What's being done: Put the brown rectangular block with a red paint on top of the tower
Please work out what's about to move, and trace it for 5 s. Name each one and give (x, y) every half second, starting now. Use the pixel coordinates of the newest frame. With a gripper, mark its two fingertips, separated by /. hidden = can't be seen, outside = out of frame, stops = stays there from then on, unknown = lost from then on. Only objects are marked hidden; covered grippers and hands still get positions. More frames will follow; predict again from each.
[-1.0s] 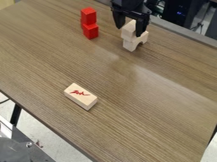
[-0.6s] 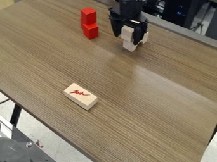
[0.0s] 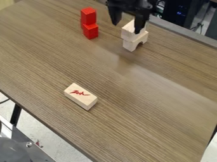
wooden block with red writing: (81, 96) (81, 96) (81, 96) (81, 96) (81, 96) (81, 96) (81, 96) (81, 96) (81, 96) (92, 70) (122, 30)
black robot gripper: (115, 25)/(137, 33) (112, 31)/(140, 38) (104, 54)/(134, 54) (90, 76)/(120, 66) (81, 96)/(108, 81) (80, 105)/(102, 88) (80, 108)/(99, 90) (79, 108)/(96, 91) (77, 108)/(92, 94) (85, 78)/(103, 70) (114, 37)/(133, 32)

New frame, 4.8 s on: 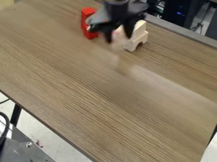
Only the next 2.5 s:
wooden block with red writing: (117, 36) (129, 21) (132, 13) (132, 13) (131, 14) (130, 15)
black robot gripper: (109, 43)/(129, 38) (120, 27)/(140, 23) (122, 18)/(141, 17) (123, 15)/(140, 17) (122, 15)/(137, 19) (121, 15)/(135, 21)

